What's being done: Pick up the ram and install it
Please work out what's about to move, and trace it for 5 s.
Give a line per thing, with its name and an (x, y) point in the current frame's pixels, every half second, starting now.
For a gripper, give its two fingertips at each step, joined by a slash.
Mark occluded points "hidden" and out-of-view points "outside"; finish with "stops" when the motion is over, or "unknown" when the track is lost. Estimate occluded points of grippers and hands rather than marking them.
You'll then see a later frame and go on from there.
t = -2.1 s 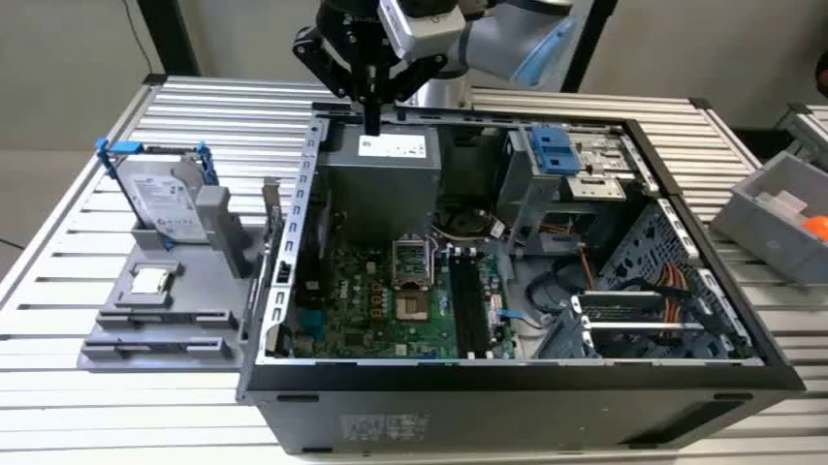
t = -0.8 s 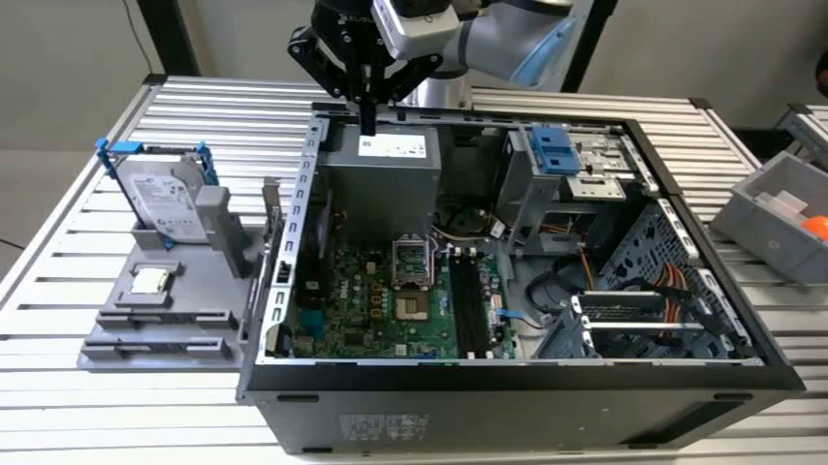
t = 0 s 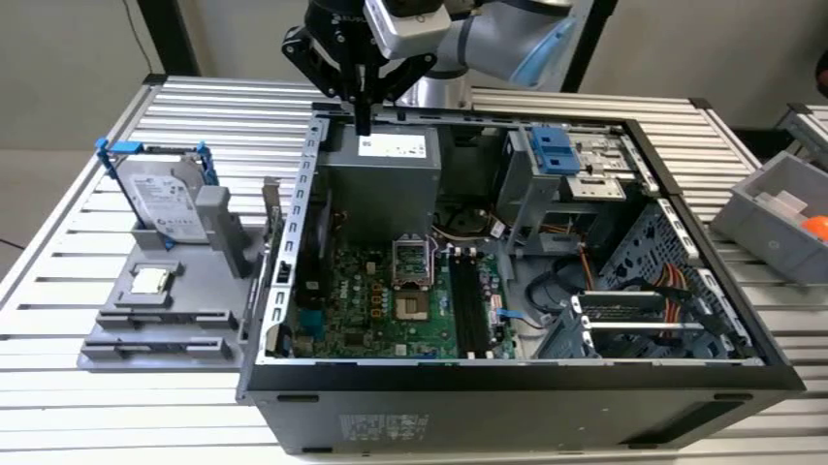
gripper: (364, 130)/(364, 130) (362, 130)/(362, 130) (360, 129)/(360, 129) (357, 129)/(357, 129) (355, 129)/(355, 129) (353, 129)/(353, 129) (350, 129)/(350, 129) (344, 129)/(344, 129) (338, 129)/(338, 129) stops

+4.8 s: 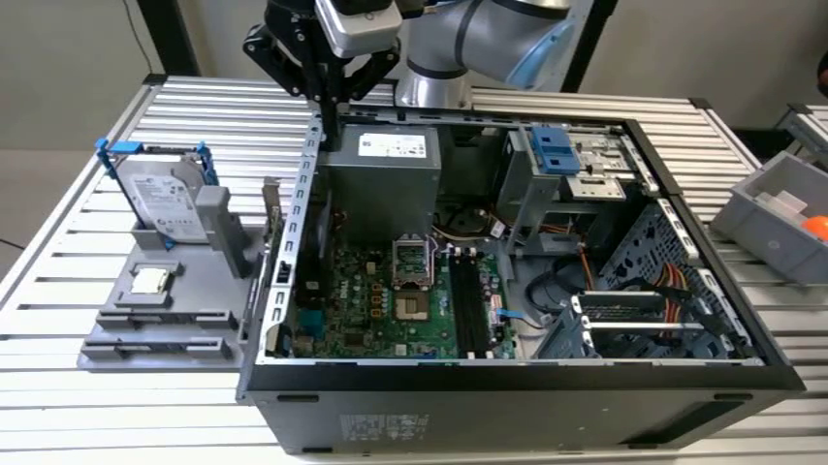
gripper: (334, 129)/(334, 129) (332, 129)/(332, 129) (331, 128)/(331, 128) (331, 127)/(331, 127) (329, 127)/(329, 127) (325, 126)/(325, 126) (321, 126)/(321, 126) (318, 126)/(318, 126) (313, 126)/(313, 126) (308, 126)/(308, 126) (305, 126)/(305, 126)

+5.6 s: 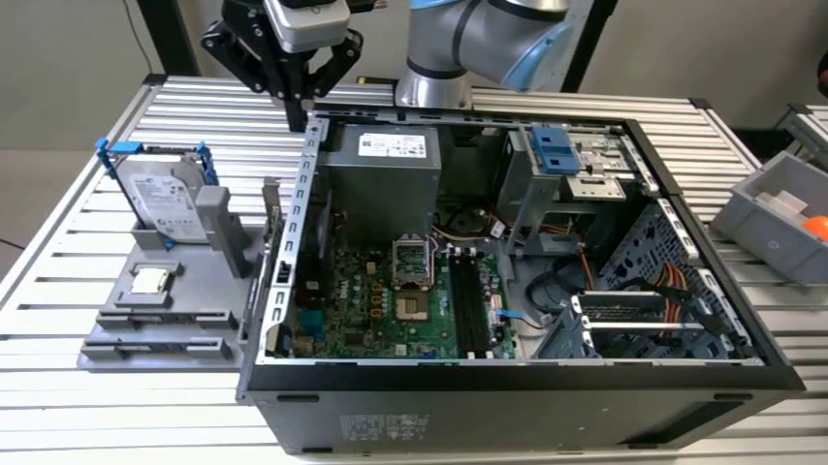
gripper: (301, 126)/(301, 126) (297, 126)/(297, 126) (292, 125)/(292, 125) (288, 125)/(288, 125) (283, 125)/(283, 125) (279, 125)/(279, 125) (275, 125)/(275, 125) (270, 125)/(270, 125) (266, 125)/(266, 125) (262, 124)/(262, 124) (258, 124)/(258, 124)

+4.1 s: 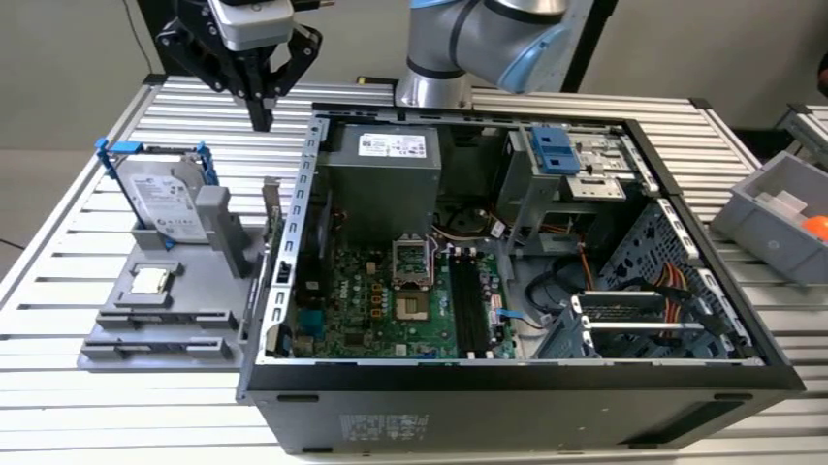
gripper: (265, 125)/(265, 125) (261, 124)/(261, 124) (257, 124)/(257, 124) (252, 124)/(252, 124) (248, 124)/(248, 124) (244, 124)/(244, 124) (239, 124)/(239, 124) (234, 123)/(234, 123) (229, 123)/(229, 123) (223, 123)/(223, 123) (216, 123)/(216, 123)

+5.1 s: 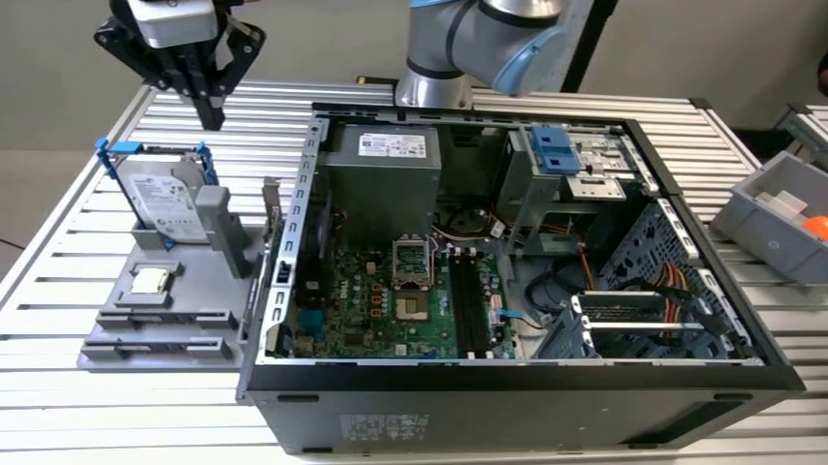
gripper: (215, 123)/(215, 123) (209, 123)/(209, 123) (204, 122)/(204, 122) (198, 122)/(198, 122) (194, 122)/(194, 122) (188, 122)/(188, 122) (182, 122)/(182, 122) (177, 121)/(177, 121) (172, 121)/(172, 121) (166, 121)/(166, 121) (162, 121)/(162, 121)

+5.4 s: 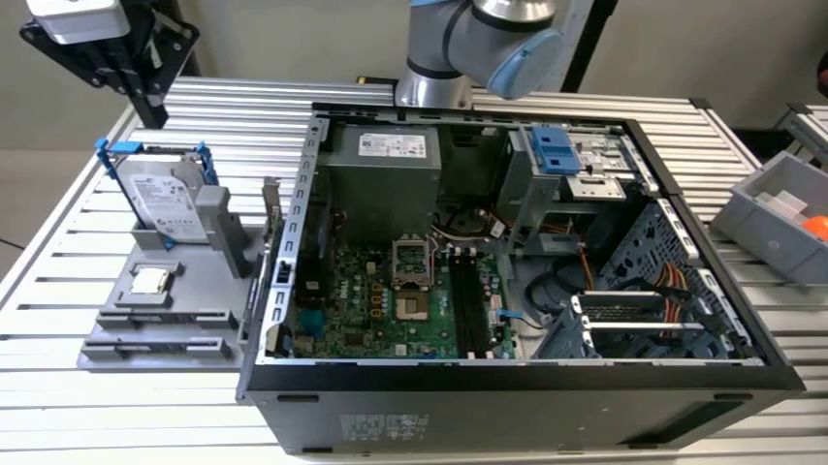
gripper: (157, 121)/(157, 121) (152, 121)/(152, 121) (146, 121)/(146, 121) (140, 120)/(140, 120) (135, 120)/(135, 120) (130, 120)/(130, 120) (125, 120)/(125, 120) (120, 120)/(120, 120) (115, 120)/(115, 120) (111, 119)/(111, 119) (109, 119)/(109, 119)

